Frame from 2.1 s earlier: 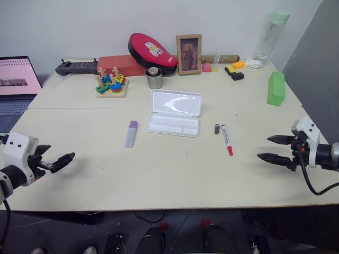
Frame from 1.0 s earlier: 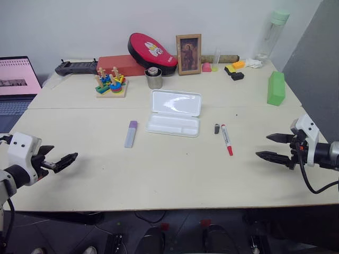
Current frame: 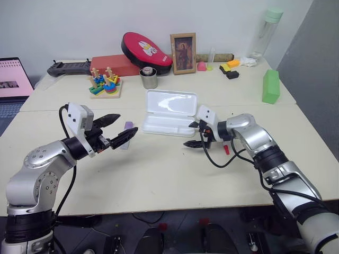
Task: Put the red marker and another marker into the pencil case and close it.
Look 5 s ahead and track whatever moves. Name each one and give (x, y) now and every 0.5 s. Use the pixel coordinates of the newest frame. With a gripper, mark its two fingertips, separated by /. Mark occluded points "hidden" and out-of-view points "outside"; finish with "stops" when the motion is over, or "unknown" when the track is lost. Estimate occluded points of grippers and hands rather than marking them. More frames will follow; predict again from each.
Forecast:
white pencil case: (170, 113) (168, 113) (170, 113) (171, 113) (170, 127) (170, 133) stops
red marker: (224, 140) (221, 140) (221, 140) (221, 140) (221, 139) (221, 139) (223, 139) (222, 139) (215, 138) stops
left gripper: (138, 128)/(120, 115) (143, 131)/(126, 118) (144, 131)/(127, 118) (145, 132)/(128, 119) (146, 137)/(130, 123) (148, 142)/(133, 128) (153, 143)/(139, 128) (160, 142)/(148, 125) (167, 142)/(157, 122) stops
right gripper: (183, 144)/(189, 126) (178, 147)/(182, 132) (180, 139)/(183, 133) (182, 138)/(183, 134) (185, 151)/(186, 147) (186, 158)/(186, 149) (197, 145)/(203, 128) (217, 124)/(236, 111) (229, 135)/(248, 130) (216, 129)/(236, 127) (210, 136)/(226, 134)

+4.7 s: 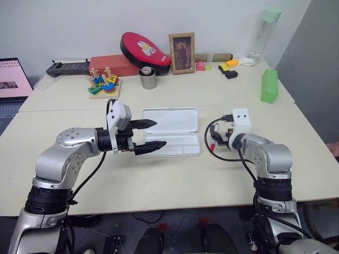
red marker: (215, 138) (215, 138) (218, 137) (199, 129) (176, 131) (169, 136) (170, 137) stops
purple highlighter: hidden hidden hidden (121, 137) (123, 136) (124, 135) (124, 135) (124, 135) (125, 135) (128, 130) (131, 126)
left gripper: (167, 142)/(157, 123) (167, 142)/(157, 123) (167, 142)/(158, 123) (145, 150)/(133, 133) (134, 153)/(119, 137) (133, 150)/(117, 135) (133, 139)/(114, 131) (132, 133)/(111, 133) (129, 139)/(119, 138) (130, 137)/(122, 133) (130, 134)/(124, 127)
right gripper: (211, 132)/(230, 131) (209, 139)/(224, 137) (212, 142)/(218, 139) (197, 133)/(200, 128) (176, 135)/(177, 129) (166, 141)/(167, 129) (168, 139)/(170, 118) (170, 133)/(174, 109) (173, 131)/(178, 107) (183, 134)/(188, 110) (193, 137)/(198, 113)

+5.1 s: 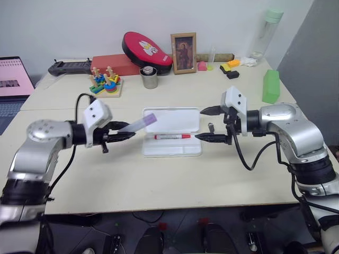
purple highlighter: (138, 125) (148, 136) (158, 147) stops
small dark gray eraser: (211, 128) (210, 128) (209, 128) (209, 128) (209, 128) (209, 128) (210, 127) (211, 127) (217, 121) (195, 144) (191, 148)
left gripper: (136, 133)/(130, 125) (144, 143)/(141, 133) (152, 152)/(152, 142) (155, 154)/(155, 143) (156, 157)/(157, 143) (171, 144)/(167, 126) (183, 129)/(173, 110) (183, 126)/(170, 107) (180, 124)/(166, 105) (153, 138)/(142, 119) (153, 138)/(142, 119)
right gripper: (194, 136)/(200, 112) (199, 139)/(207, 115) (204, 141)/(214, 118) (206, 142)/(215, 119) (206, 142)/(215, 119) (203, 136)/(215, 119) (202, 132)/(216, 119) (208, 129)/(216, 124) (216, 126)/(219, 121) (192, 146)/(195, 141) (188, 149)/(193, 141)

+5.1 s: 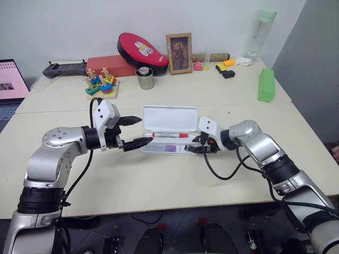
white pencil case: (169, 131) (169, 131) (169, 131) (166, 131) (164, 133) (163, 140) (162, 147) stops
purple highlighter: (159, 148) (159, 148) (158, 149) (156, 149) (154, 150) (153, 152) (154, 154) hidden hidden hidden hidden
small dark gray eraser: (190, 149) (189, 149) (189, 150) (187, 150) (185, 151) (184, 154) (183, 158) hidden hidden hidden hidden
left gripper: (153, 138)/(142, 120) (151, 129)/(138, 113) (142, 112)/(127, 101) (143, 112)/(127, 101) (144, 114)/(129, 104) (143, 122)/(128, 110) (140, 133)/(127, 118) (139, 134)/(126, 119) (139, 134)/(126, 119) (139, 133)/(126, 118) (131, 131)/(117, 118)
right gripper: (187, 149)/(192, 141) (186, 142)/(191, 122) (198, 86)/(209, 76) (198, 103)/(203, 100) (193, 111)/(194, 108) (184, 124)/(185, 122) (179, 141)/(180, 138) (179, 143)/(179, 141) (174, 148)/(174, 146) (168, 155)/(168, 153) (177, 150)/(179, 145)

